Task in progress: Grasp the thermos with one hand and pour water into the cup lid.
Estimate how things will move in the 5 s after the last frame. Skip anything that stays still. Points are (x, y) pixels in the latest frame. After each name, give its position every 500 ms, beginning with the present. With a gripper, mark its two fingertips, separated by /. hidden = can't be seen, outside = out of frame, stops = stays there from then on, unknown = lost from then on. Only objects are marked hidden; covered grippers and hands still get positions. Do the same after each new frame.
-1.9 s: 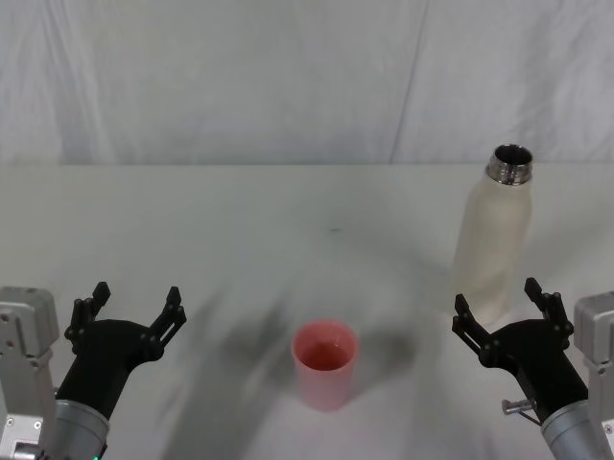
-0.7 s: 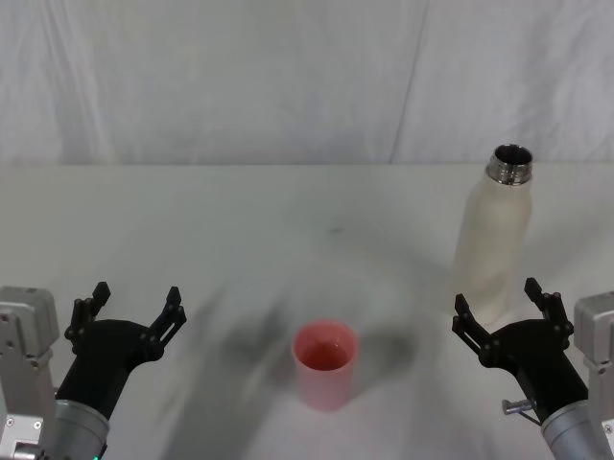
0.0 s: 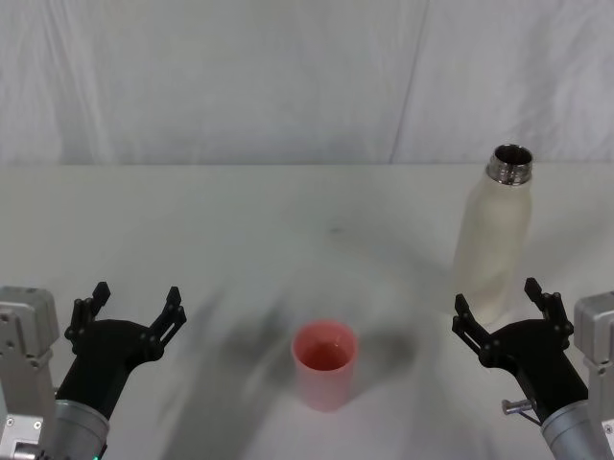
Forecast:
robot's right gripper: (460, 292)/(526, 279) (460, 292)/(526, 279) (460, 292)/(526, 279) (458, 295)/(523, 281) (462, 297)/(523, 285) (466, 281)/(524, 268) (474, 263)/(530, 253) (466, 255)/(522, 245) (460, 254)/(515, 244) (458, 256)/(513, 245) (454, 253)/(508, 242)

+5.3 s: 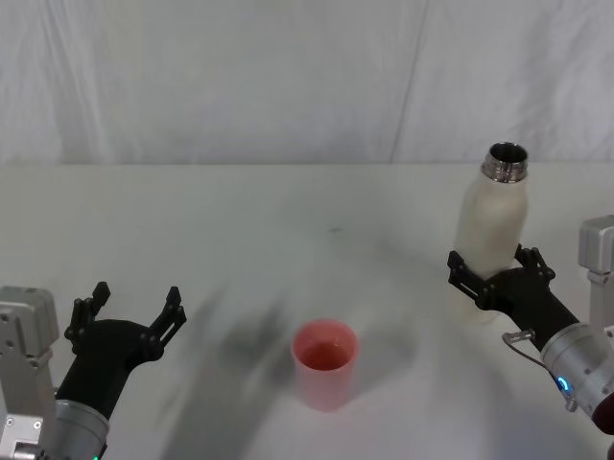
cream thermos bottle: (488, 235) (488, 235) (488, 235) (488, 236) (491, 223) (481, 229) (467, 241) (457, 257) (456, 264) (456, 274) (450, 278)
robot's right gripper: (451, 250)/(505, 239) (450, 249)/(503, 238) (452, 249)/(503, 239) (451, 249)/(502, 239) (455, 240)/(508, 225) (464, 236)/(522, 206) (443, 268)/(495, 226) (442, 280)/(490, 234) (445, 281)/(490, 235) (445, 288)/(483, 241) (440, 293)/(470, 243)

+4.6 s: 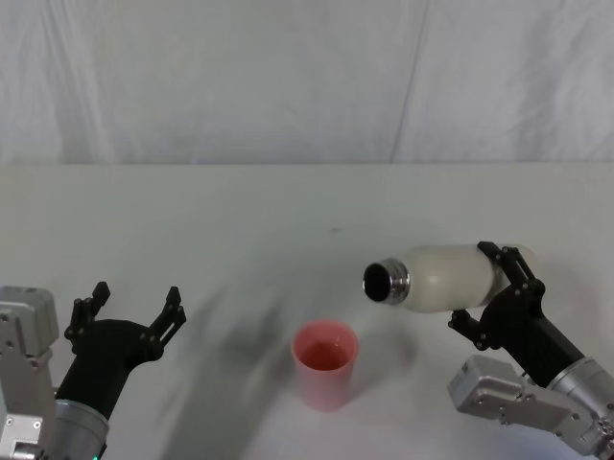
cream thermos bottle: (454, 278) (449, 278) (453, 264) (443, 264) (434, 265) (431, 267) (431, 267) (431, 264) stops
robot's right gripper: (444, 290)/(481, 242) (442, 291)/(471, 241) (446, 277)/(474, 229) (435, 273)/(462, 224) (428, 276)/(454, 228) (427, 279)/(450, 231) (427, 277)/(448, 230) (428, 275)/(448, 228) stops

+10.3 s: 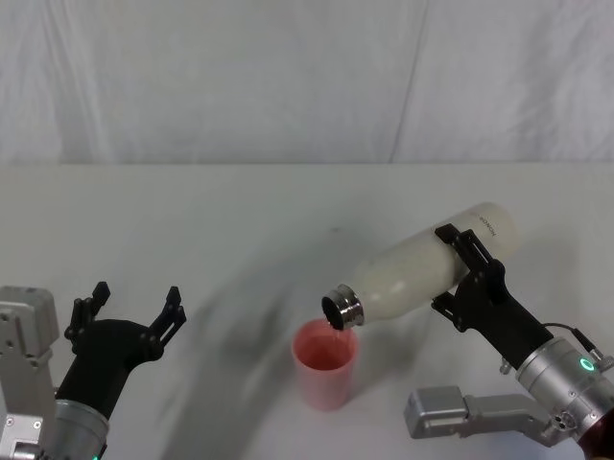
cream thermos bottle: (422, 265) (422, 265) (420, 268) (432, 252) (448, 231) (467, 213) (489, 208) (499, 212) (502, 225) (496, 225) (491, 225)
robot's right gripper: (421, 274)/(439, 228) (421, 274)/(438, 228) (419, 276)/(436, 230) (417, 272)/(441, 223) (422, 254)/(466, 203) (438, 239)/(491, 200) (452, 232)/(506, 204) (458, 237)/(511, 214) (464, 245)/(516, 228) (467, 248)/(520, 235) (456, 244)/(508, 229)

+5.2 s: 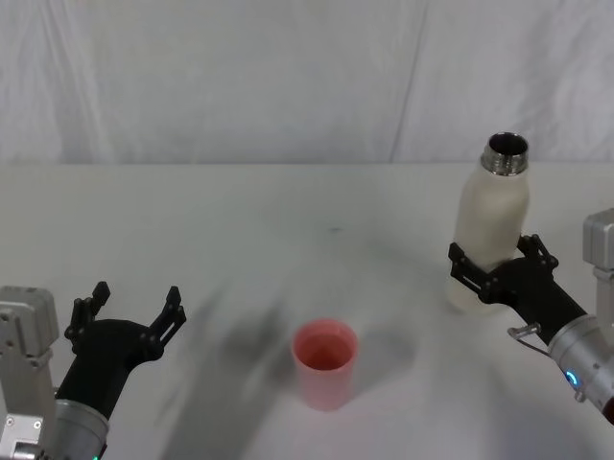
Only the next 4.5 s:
cream thermos bottle: (488, 225) (482, 221) (476, 218) (469, 214) (467, 217) stops
robot's right gripper: (453, 241)/(504, 226) (443, 233)/(494, 218) (438, 227)/(488, 215) (435, 228)/(485, 216) (432, 229)/(481, 217) (431, 232)/(480, 220) stops

